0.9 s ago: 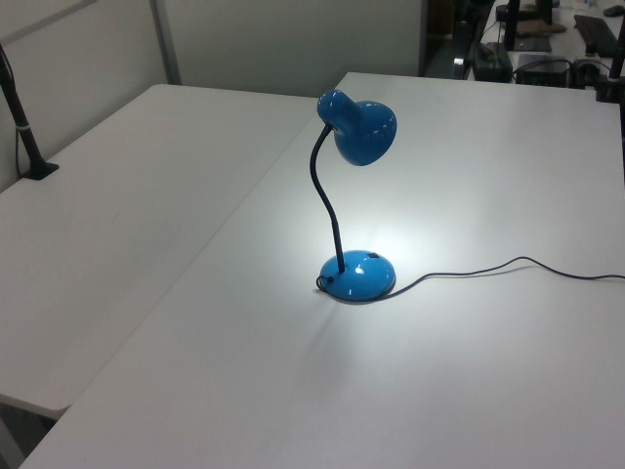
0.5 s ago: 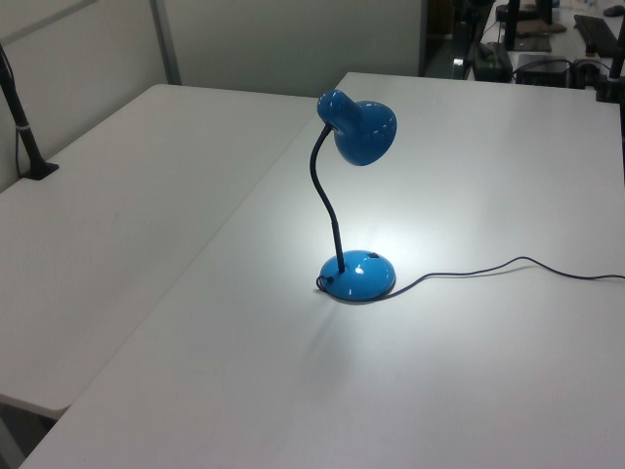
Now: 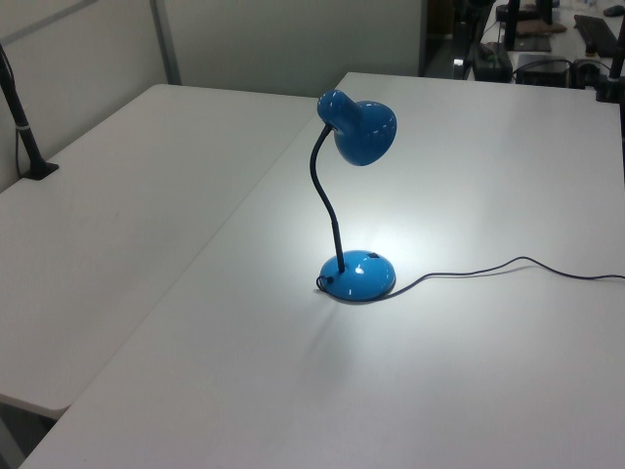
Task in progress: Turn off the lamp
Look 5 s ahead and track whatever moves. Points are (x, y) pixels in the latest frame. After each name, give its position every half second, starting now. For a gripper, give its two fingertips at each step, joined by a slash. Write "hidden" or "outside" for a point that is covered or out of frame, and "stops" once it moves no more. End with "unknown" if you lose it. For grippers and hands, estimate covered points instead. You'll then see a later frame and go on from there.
gripper: (470, 62)/(460, 81) (476, 73)/(482, 91) (473, 117)/(475, 126) (436, 165)/(436, 165) (409, 209)/(409, 209) (386, 233)/(385, 232) (378, 245)/(378, 245) (376, 252)/(376, 252) (372, 254)/(372, 254) stops

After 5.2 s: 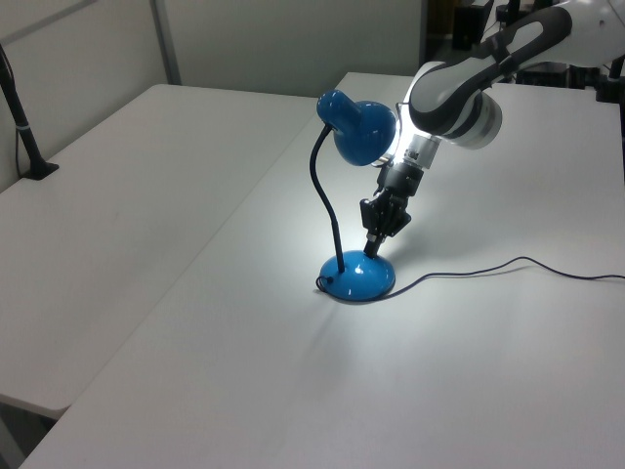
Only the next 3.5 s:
gripper: (368, 257)/(368, 257) (366, 257)/(366, 257) (367, 257)/(366, 257) (367, 256)/(367, 256) (373, 256)/(373, 256) (399, 248)/(397, 248) (456, 192)/(444, 198) (479, 109)/(462, 126)

